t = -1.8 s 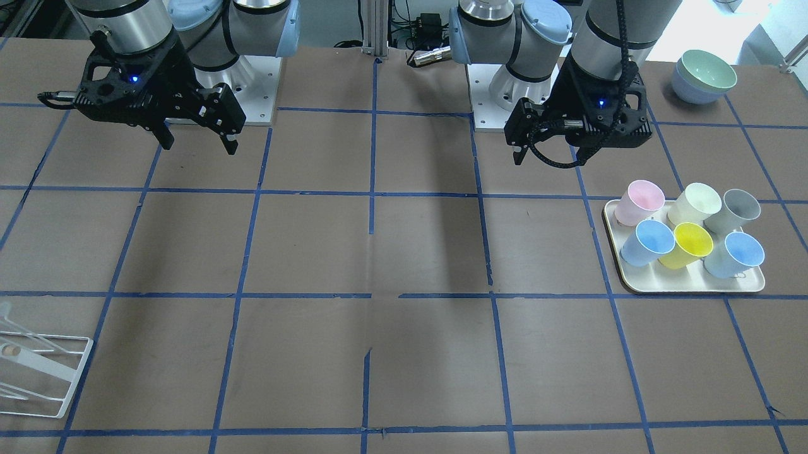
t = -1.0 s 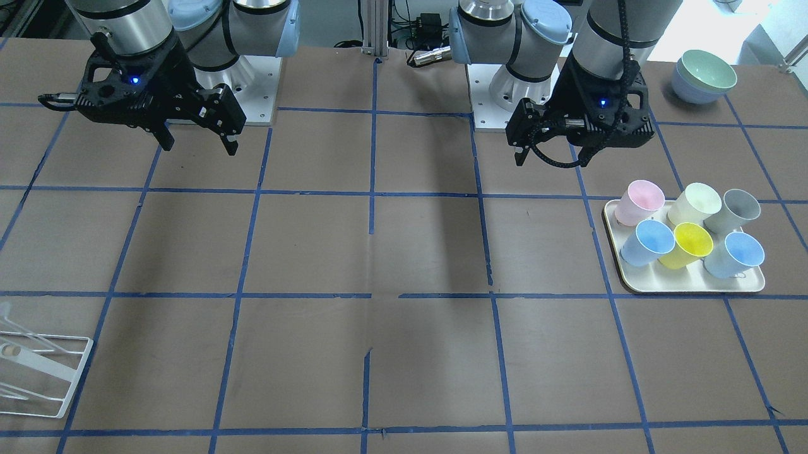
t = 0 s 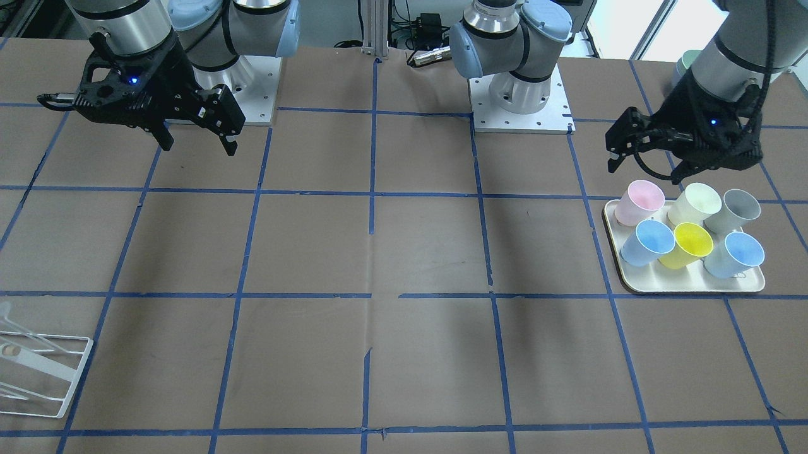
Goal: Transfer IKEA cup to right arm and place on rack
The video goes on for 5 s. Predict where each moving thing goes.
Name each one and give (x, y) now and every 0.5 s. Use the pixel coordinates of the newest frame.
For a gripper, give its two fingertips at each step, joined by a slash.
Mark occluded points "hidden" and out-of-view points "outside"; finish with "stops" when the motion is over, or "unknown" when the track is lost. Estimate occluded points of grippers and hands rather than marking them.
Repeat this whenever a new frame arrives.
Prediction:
light blue cup: (648, 242) (648, 242) (648, 242) (648, 242) (648, 242) (648, 242) (648, 242) (648, 242) (650, 243) (651, 244) (622, 227)
robot's left gripper: (668, 181)/(610, 170) (718, 215)/(665, 194) (708, 248)/(662, 223) (690, 263)/(650, 236) (688, 269)/(649, 241) (695, 264)/(658, 238) (687, 269)/(650, 243) (675, 270)/(646, 249) (663, 263)/(656, 257) (666, 259)/(665, 258) (661, 240)/(660, 240)
robot's right gripper: (228, 153)/(169, 146) (228, 153)/(169, 145) (228, 153)/(169, 146) (229, 153)/(170, 146) (229, 153)/(170, 146) (228, 154)/(169, 147) (227, 154)/(168, 147) (227, 154)/(168, 147) (227, 155)/(168, 147) (233, 156)/(175, 150) (261, 151)/(206, 153)

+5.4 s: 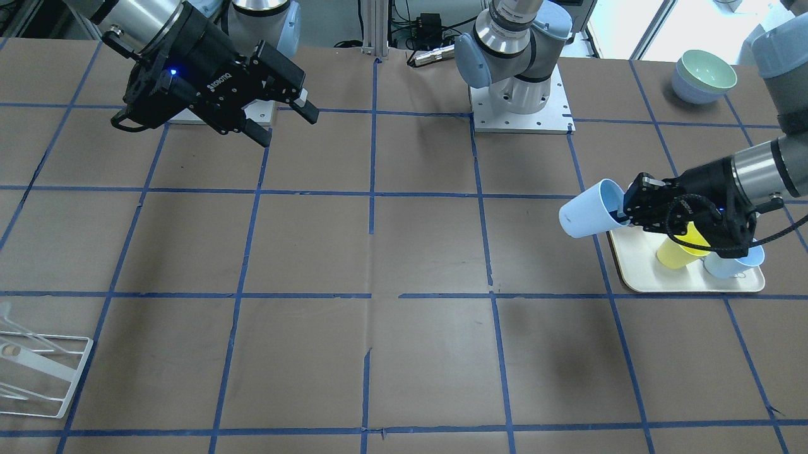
light blue cup: (592, 209) (528, 167) (463, 125) (399, 83) (364, 61) (354, 55) (351, 54) (351, 56) (351, 58) (351, 57) (340, 60)
robot's left gripper: (605, 223)/(604, 222) (523, 194)/(522, 193) (470, 153)/(470, 151) (404, 106)/(404, 104) (373, 88)/(373, 86) (360, 79)/(359, 77) (359, 79)/(359, 77) (360, 81)/(360, 79) (361, 83)/(361, 81) (362, 83)/(361, 81) (373, 99)/(369, 64)
robot's right gripper: (315, 125)/(269, 145) (335, 72)/(312, 114) (305, 57)/(311, 106) (304, 61)/(316, 112) (301, 57)/(317, 112) (313, 57)/(329, 108) (324, 53)/(337, 101) (333, 56)/(343, 96) (337, 52)/(346, 87) stops

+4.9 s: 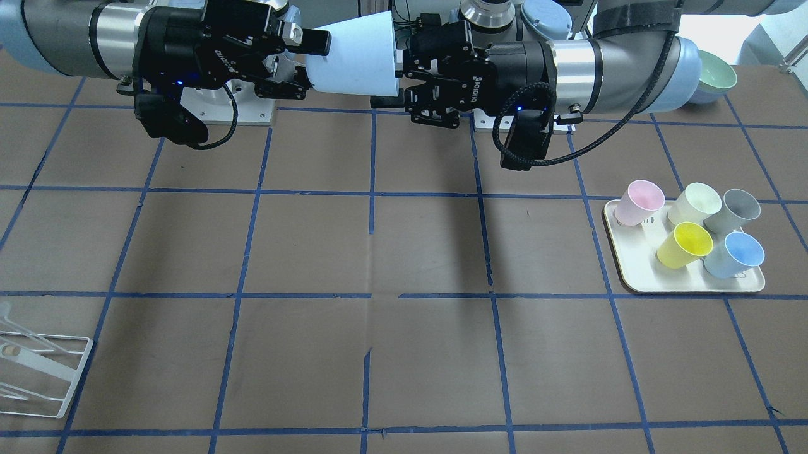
light blue cup: (351, 55) (311, 71) (268, 107) (223, 157) (166, 178) (107, 197) (59, 226) (25, 266) (14, 285) (10, 297) (13, 306)
robot's left gripper: (368, 95)/(365, 70) (396, 105)/(389, 56) (433, 123)/(409, 82) (509, 172)/(463, 153) (579, 187)/(522, 187) (595, 192)/(537, 200) (592, 195)/(532, 199) (579, 194)/(518, 196) stops
robot's right gripper: (337, 49)/(346, 83) (305, 54)/(319, 90) (222, 88)/(243, 120) (204, 144)/(201, 159) (173, 163)/(148, 169) (108, 175)/(66, 178) (51, 219)/(1, 221) (4, 248)/outside outside outside outside

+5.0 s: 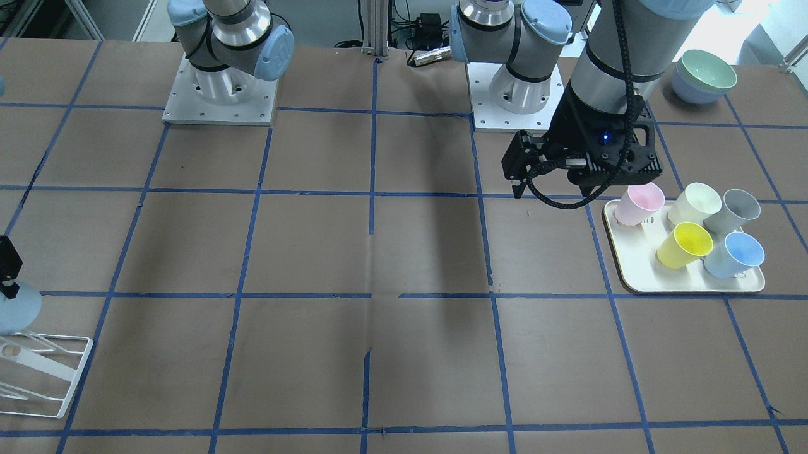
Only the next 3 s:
light blue cup: (13, 306) (22, 313) stops
robot's right gripper: outside outside (7, 301)/outside (8, 298)/outside (5, 272)/outside (54, 187)/outside (157, 141)/(93, 138)

